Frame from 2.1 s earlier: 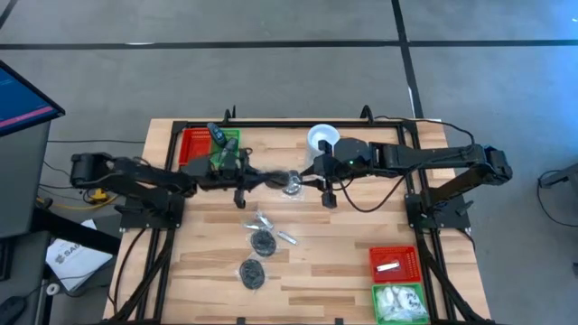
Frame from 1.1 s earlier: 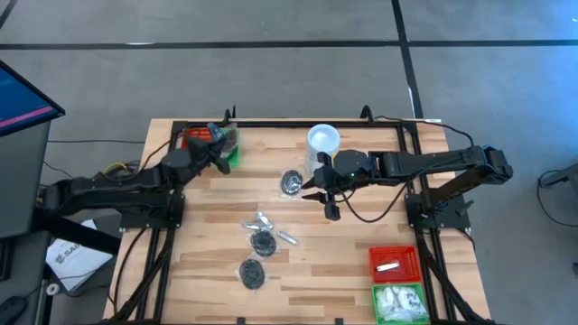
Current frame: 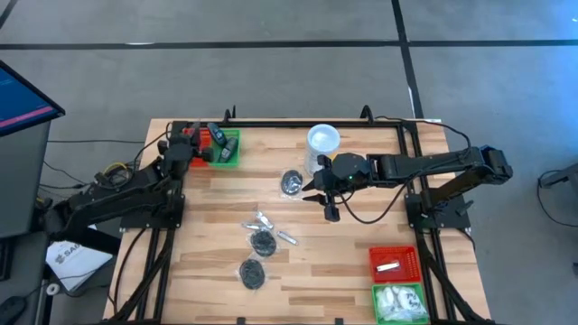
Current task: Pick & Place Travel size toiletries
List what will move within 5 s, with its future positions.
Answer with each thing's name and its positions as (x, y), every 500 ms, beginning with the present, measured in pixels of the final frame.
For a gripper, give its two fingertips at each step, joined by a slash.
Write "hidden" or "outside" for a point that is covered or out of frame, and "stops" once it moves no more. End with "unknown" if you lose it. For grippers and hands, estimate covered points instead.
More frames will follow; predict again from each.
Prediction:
black coil in clear bag: (193, 134) (187, 135) (184, 135) (185, 135) (185, 135) (185, 135) (185, 135) (190, 138) (197, 143) stops
robot's left gripper: (194, 136)/(195, 136) (190, 139)/(190, 139) (186, 138)/(187, 138) (187, 137)/(189, 137) (187, 137)/(190, 137) (184, 133)/(194, 133) (184, 130)/(195, 129) (187, 125)/(198, 125) (201, 127)/(211, 128) (232, 145)/(238, 151) (249, 182)/(251, 191)
robot's right gripper: (302, 199)/(302, 192) (302, 199)/(302, 191) (302, 199)/(301, 191) (302, 199)/(301, 191) (302, 199)/(301, 191) (302, 199)/(301, 191) (302, 198)/(301, 191) (297, 201)/(296, 194) (294, 202)/(294, 195) (292, 206)/(292, 199) (291, 208)/(291, 201)

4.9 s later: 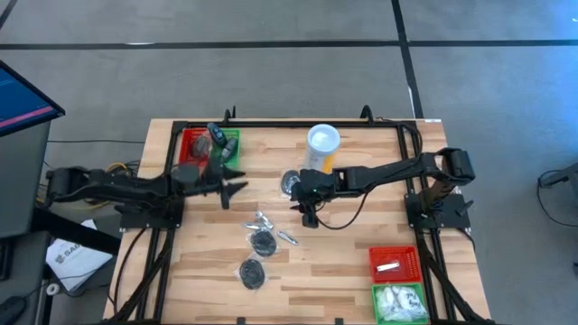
silver nail clipper: (253, 226) (253, 226) (253, 226) (253, 226) (253, 226) (253, 226) (253, 226) (252, 224) (251, 222) (250, 218) (248, 213)
robot's left gripper: (247, 173)/(249, 182) (251, 209)/(250, 218) (249, 217)/(249, 225) (247, 222)/(247, 230) (248, 221)/(249, 229) (251, 224)/(252, 233) (250, 225)/(251, 231) (250, 226)/(250, 228) (253, 224)/(253, 226) (254, 219)/(255, 221) (252, 213)/(252, 216)

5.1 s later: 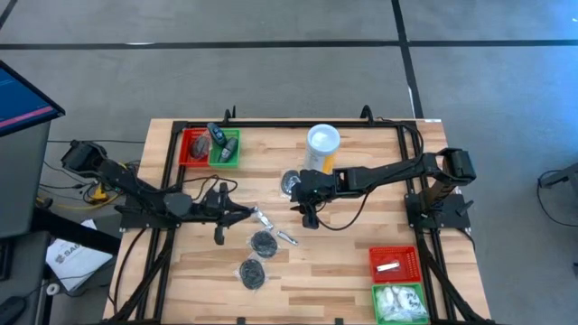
silver nail clipper: (247, 212) (246, 205) (246, 200) (248, 200) (253, 200) (259, 199) (266, 199) (272, 199) (293, 209) (330, 224) (355, 240)
robot's left gripper: (252, 211)/(252, 214) (250, 206)/(250, 209) (251, 200)/(251, 203) (250, 199)/(250, 202) (258, 198)/(258, 201) (266, 198)/(266, 202) stops
robot's right gripper: (291, 209)/(291, 202) (287, 208)/(287, 201) (276, 206)/(275, 199) (265, 201)/(264, 193) (264, 204)/(263, 196) (264, 203)/(262, 196) (264, 202)/(263, 198) (265, 203)/(264, 199) (289, 212)/(288, 209) (325, 225)/(324, 222) (349, 241)/(348, 238)

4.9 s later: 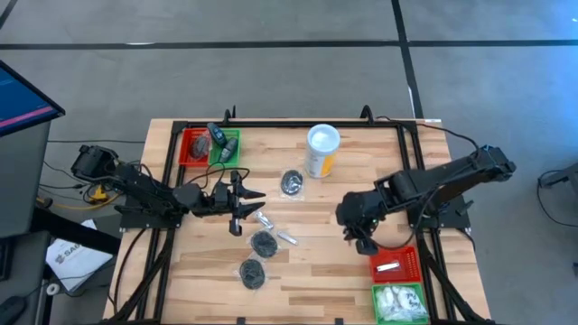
silver nail clipper: (352, 237) (368, 249) (378, 257) (381, 260) (381, 261) (381, 261) (380, 262) (380, 262) (380, 262) hidden hidden
robot's left gripper: (266, 196)/(266, 202) (266, 196)/(266, 203) (266, 196)/(266, 203) (266, 196)/(266, 203) (266, 196)/(266, 203) (266, 196)/(266, 203) (267, 197)/(267, 203) (275, 208)/(275, 215) (278, 214)/(278, 220) (270, 215)/(270, 221) (266, 219)/(265, 224)
robot's right gripper: (344, 238)/(344, 235) (364, 253)/(364, 250) (384, 257)/(385, 254) (392, 261)/(393, 258) (390, 260)/(391, 256) (390, 260)/(391, 255) (389, 262)/(391, 252) (374, 256)/(375, 246) (366, 254)/(366, 244) (360, 256)/(360, 247) (358, 253)/(358, 244)

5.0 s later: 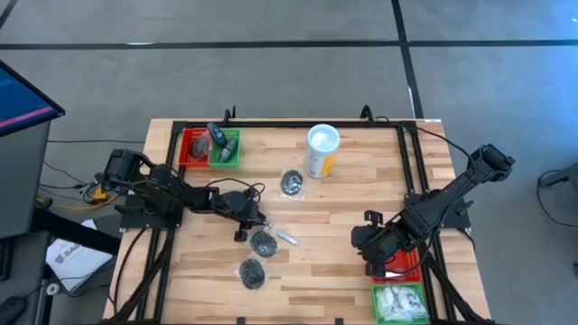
silver nail clipper: (265, 221) (267, 219) (269, 216) (272, 213) (275, 210) (279, 206) (281, 205) (284, 204) stops
robot's left gripper: (266, 219)/(265, 224) (261, 217)/(260, 222) (263, 218)/(263, 219) (275, 214)/(275, 215) (281, 211)/(281, 211) (282, 206)/(282, 207) (286, 204)/(286, 205) stops
robot's right gripper: (358, 253)/(358, 244) (358, 253)/(358, 244) (354, 249)/(354, 240) (337, 242)/(337, 233) (323, 229)/(323, 221) (308, 217)/(308, 208) (293, 207)/(293, 198) (290, 208)/(290, 198) (289, 207)/(289, 198) (288, 206)/(288, 197) (288, 207)/(288, 203)

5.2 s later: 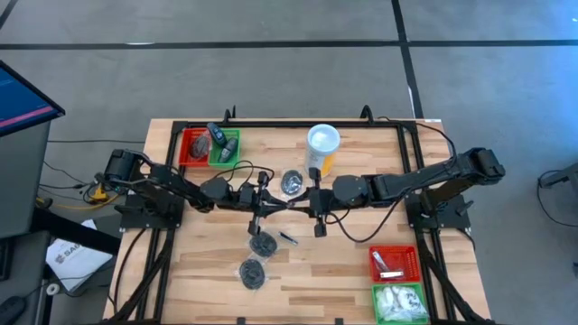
silver nail clipper: (287, 204) (287, 204) (295, 207) (317, 220) (339, 233) (358, 241) (377, 251) hidden hidden hidden hidden
robot's right gripper: (288, 206)/(288, 203) (288, 206)/(288, 203) (293, 208)/(293, 204) (312, 221)/(312, 218) (334, 233)/(334, 230) (354, 242)/(354, 239) (376, 251)/(377, 249) (391, 261)/(391, 258) (395, 260)/(396, 257) stops

